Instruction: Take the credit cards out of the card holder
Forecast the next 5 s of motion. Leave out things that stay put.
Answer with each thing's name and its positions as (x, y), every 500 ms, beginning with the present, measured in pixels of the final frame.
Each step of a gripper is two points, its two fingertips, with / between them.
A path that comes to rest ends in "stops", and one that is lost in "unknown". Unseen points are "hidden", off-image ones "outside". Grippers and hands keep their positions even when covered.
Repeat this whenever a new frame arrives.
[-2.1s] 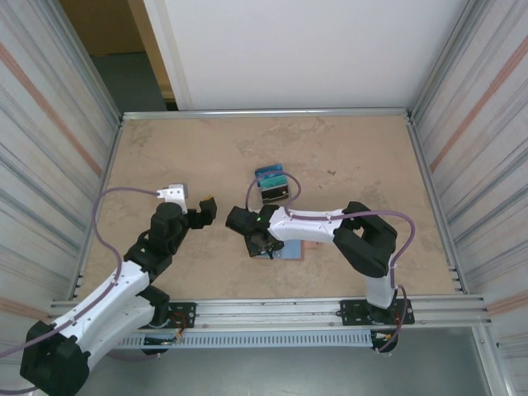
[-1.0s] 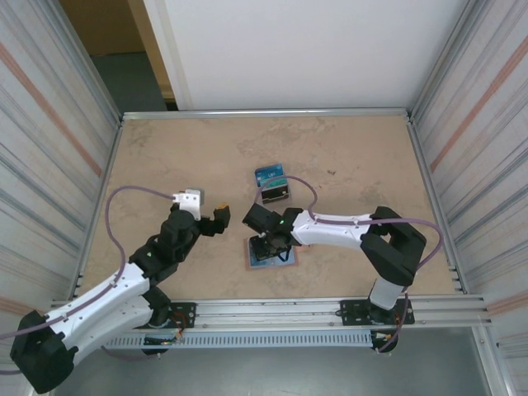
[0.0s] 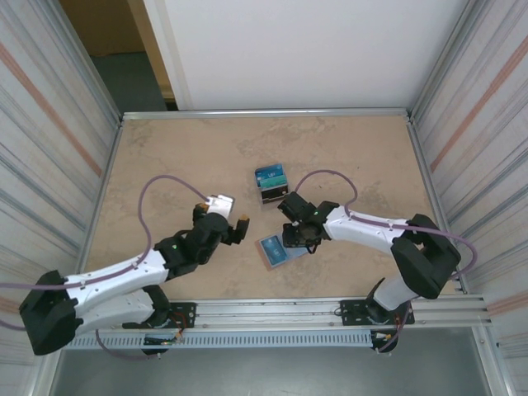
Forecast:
pink card holder with clear sleeves: (285, 248) (285, 245) (286, 241) (286, 238) (286, 238) (286, 238) (285, 238) (283, 238) (280, 239) stops
blue credit card: (274, 250) (274, 247) (274, 244) (275, 241) (275, 241) (275, 241) (275, 240) (275, 239) (279, 238) stops
robot's left gripper: (213, 206)/(243, 216) (239, 223)/(265, 239) (240, 232)/(265, 247) (238, 225)/(264, 236) (238, 224)/(264, 236) (238, 224)/(264, 236) (237, 223)/(263, 236) (237, 223)/(263, 236) (237, 220)/(261, 234) (237, 216)/(260, 234) (248, 216)/(270, 234)
robot's right gripper: (288, 239)/(296, 239) (301, 233)/(309, 234) (294, 226)/(303, 227) (289, 232)/(294, 234) (285, 232)/(290, 235) (279, 234)/(282, 236) (279, 234)/(279, 235) (280, 233)/(281, 233) (288, 235)/(288, 235) stops

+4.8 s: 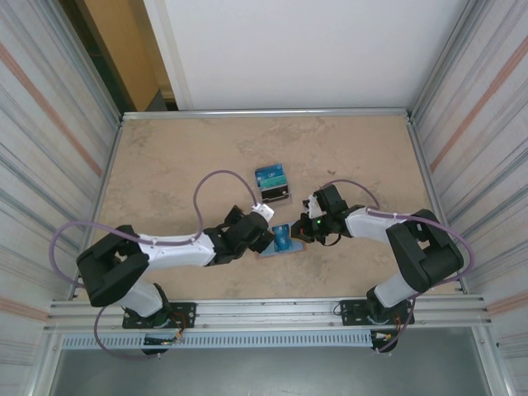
blue credit card: (281, 238) (280, 234) (283, 230) (284, 223) (276, 214) (271, 221) (275, 229) (275, 230) (270, 215) (265, 200) (262, 190)
robot's left gripper: (245, 212)/(268, 230) (248, 219)/(271, 236) (248, 221)/(271, 238) (241, 206)/(267, 222) (242, 191)/(261, 212) (263, 209)/(266, 222) (268, 222)/(268, 223) (271, 226)/(271, 226) (262, 215)/(262, 215) (251, 195)/(252, 195) (250, 192)/(251, 193)
robot's right gripper: (290, 234)/(290, 234) (286, 230)/(288, 231) (282, 235)/(283, 235) (289, 224)/(289, 224) (281, 213)/(281, 213) (277, 223)/(277, 223) (281, 228)/(281, 227) (281, 229)/(283, 226) (291, 210)/(306, 198) (291, 195)/(304, 189) (272, 188)/(278, 184)

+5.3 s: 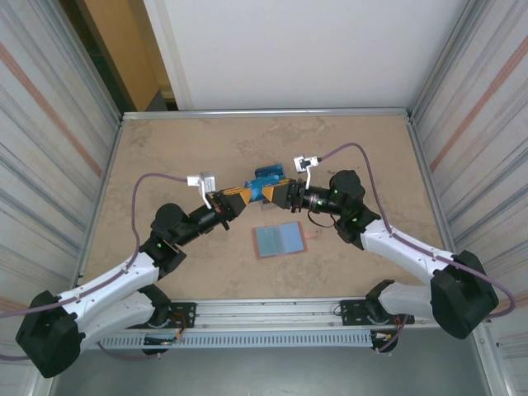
blue credit card: (262, 189) (266, 194) (273, 210) (275, 217) (275, 211) (269, 183) (268, 170) (270, 168) (269, 171) stops
robot's left gripper: (249, 190)/(250, 190) (239, 184)/(249, 193) (263, 192)/(268, 209) (271, 210)/(272, 216) (271, 210)/(271, 211) (267, 184)/(268, 184) (270, 164)/(270, 164) (271, 165)/(272, 165) (270, 170)/(270, 171) (269, 164)/(272, 171) (242, 151)/(260, 171)
robot's right gripper: (264, 187)/(265, 185) (270, 191)/(270, 191) (275, 209)/(275, 209) (276, 215)/(277, 215) (276, 220)/(283, 206) (295, 202)/(318, 186) (309, 190)/(337, 183) (313, 188)/(343, 183) (314, 188)/(345, 186) (314, 189)/(344, 186) (307, 191)/(337, 189)

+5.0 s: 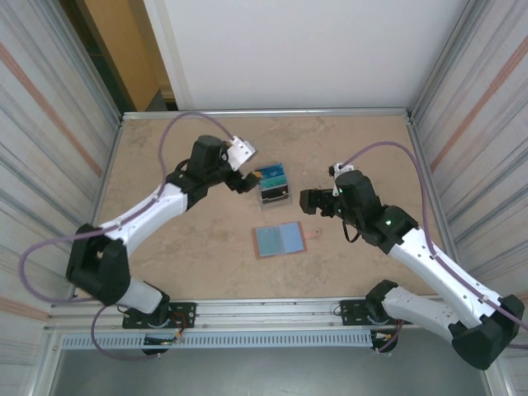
robot's left gripper: (240, 151)/(259, 173) (197, 178)/(226, 189) (178, 195)/(208, 196) (177, 197)/(207, 197) (178, 198)/(208, 198) (179, 198)/(209, 198) (182, 198)/(211, 199) (192, 189)/(223, 195) (194, 186)/(226, 194) (200, 184)/(231, 193) (227, 199)/(253, 216)
robot's right gripper: (306, 191)/(337, 190) (287, 200)/(314, 198) (256, 227)/(269, 222) (257, 242)/(269, 237) (258, 245)/(269, 239) (260, 241)/(267, 238) (262, 236)/(267, 235) (267, 229)/(275, 228) (284, 224)/(294, 224) (301, 227)/(310, 227) (297, 223)/(305, 223)

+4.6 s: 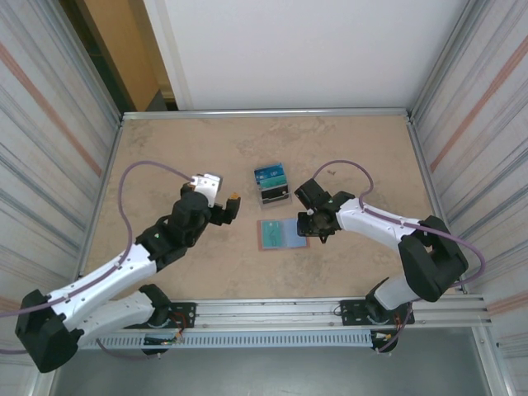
robot's left gripper: (203, 185)/(234, 195) (231, 203)/(256, 220) (241, 214)/(265, 229) (242, 217)/(266, 232) (242, 217)/(266, 232) stops
robot's right gripper: (303, 228)/(311, 228) (292, 221)/(300, 222) (281, 227)/(287, 228) (278, 228)/(282, 228) (279, 229)/(282, 229) (278, 231)/(280, 231) (276, 231)/(278, 232) (274, 231)/(275, 231) (276, 231)/(276, 231) (279, 231)/(279, 231) (282, 230)/(282, 231)

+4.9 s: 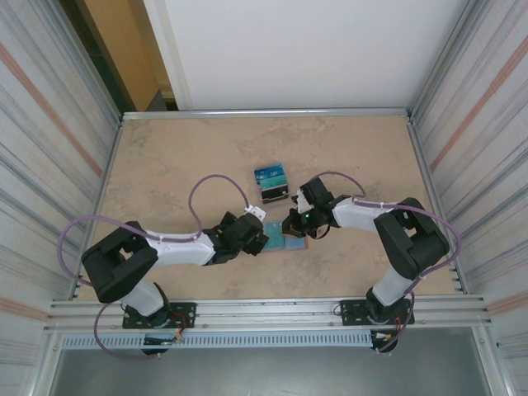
robot's left gripper: (238, 219)/(262, 234) (244, 213)/(268, 228) (242, 215)/(266, 230) (241, 215)/(265, 231) (241, 216)/(265, 231) (240, 216)/(264, 232) (241, 215)/(265, 231) (244, 215)/(267, 231) (244, 215)/(267, 231) (244, 215)/(267, 231) (249, 208)/(272, 225)

